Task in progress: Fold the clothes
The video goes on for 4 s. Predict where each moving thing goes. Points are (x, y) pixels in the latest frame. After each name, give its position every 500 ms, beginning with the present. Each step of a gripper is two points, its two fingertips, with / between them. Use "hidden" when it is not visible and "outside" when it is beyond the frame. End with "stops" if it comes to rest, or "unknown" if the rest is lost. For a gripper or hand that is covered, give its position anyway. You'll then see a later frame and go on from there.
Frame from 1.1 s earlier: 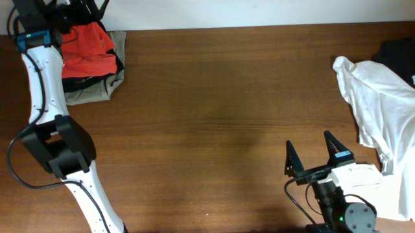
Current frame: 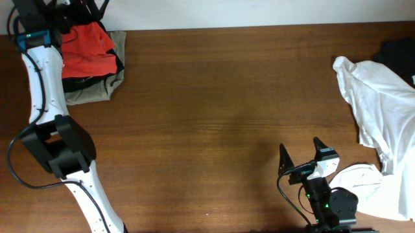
robot's left gripper: outside outside (129, 13)/(158, 16) (107, 140)/(143, 138) (107, 146)/(143, 146) (105, 148)/(141, 147) stops

